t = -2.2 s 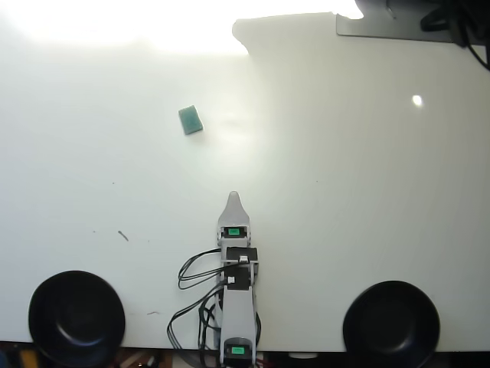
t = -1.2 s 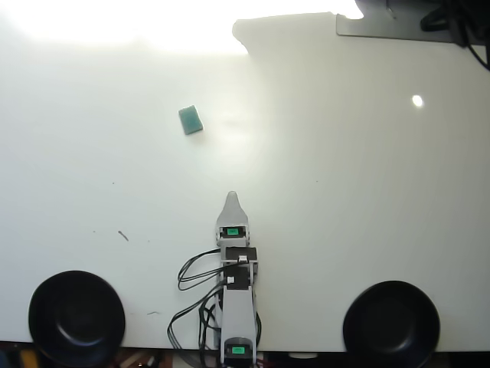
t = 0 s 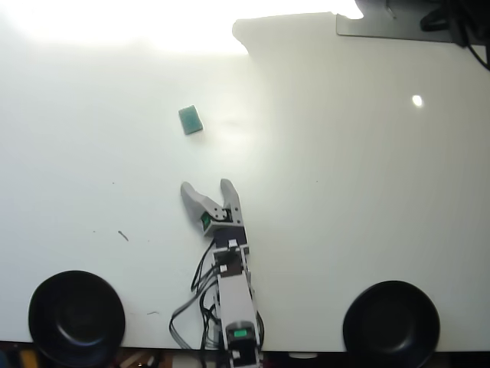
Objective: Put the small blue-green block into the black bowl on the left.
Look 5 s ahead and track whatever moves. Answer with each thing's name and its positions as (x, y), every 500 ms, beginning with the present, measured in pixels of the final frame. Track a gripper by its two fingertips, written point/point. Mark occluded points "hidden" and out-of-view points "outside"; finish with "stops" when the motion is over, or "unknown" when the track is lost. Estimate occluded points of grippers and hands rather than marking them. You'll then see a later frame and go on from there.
small blue-green block: (191, 120) (191, 120) (191, 120) (191, 119) (189, 119) (176, 120) (126, 157) (89, 223) (77, 282) hidden hidden
robot gripper: (185, 183)/(224, 180) (176, 151)/(218, 140) (173, 126)/(212, 113) (175, 117)/(206, 108) (176, 115)/(198, 108) (163, 117)/(186, 110) (112, 156)/(132, 146) (75, 225)/(90, 209) (64, 291)/(75, 270) (61, 311)/(73, 287) (60, 319)/(74, 294)

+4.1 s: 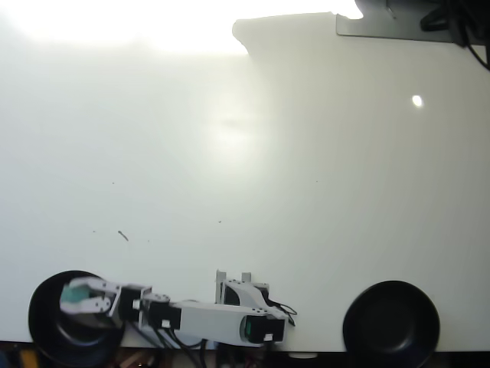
small blue-green block: (75, 294) hidden hidden hidden hidden hidden (90, 332) stops
robot gripper: (62, 304)/(72, 282) (61, 313)/(73, 289) (59, 321)/(75, 295) (58, 329)/(76, 302) (102, 270)/(114, 254) (147, 210)/(153, 206) (188, 165)/(190, 170) (219, 176)/(219, 181) (236, 185)/(236, 189) (233, 191)/(233, 194) (233, 192)/(233, 195)

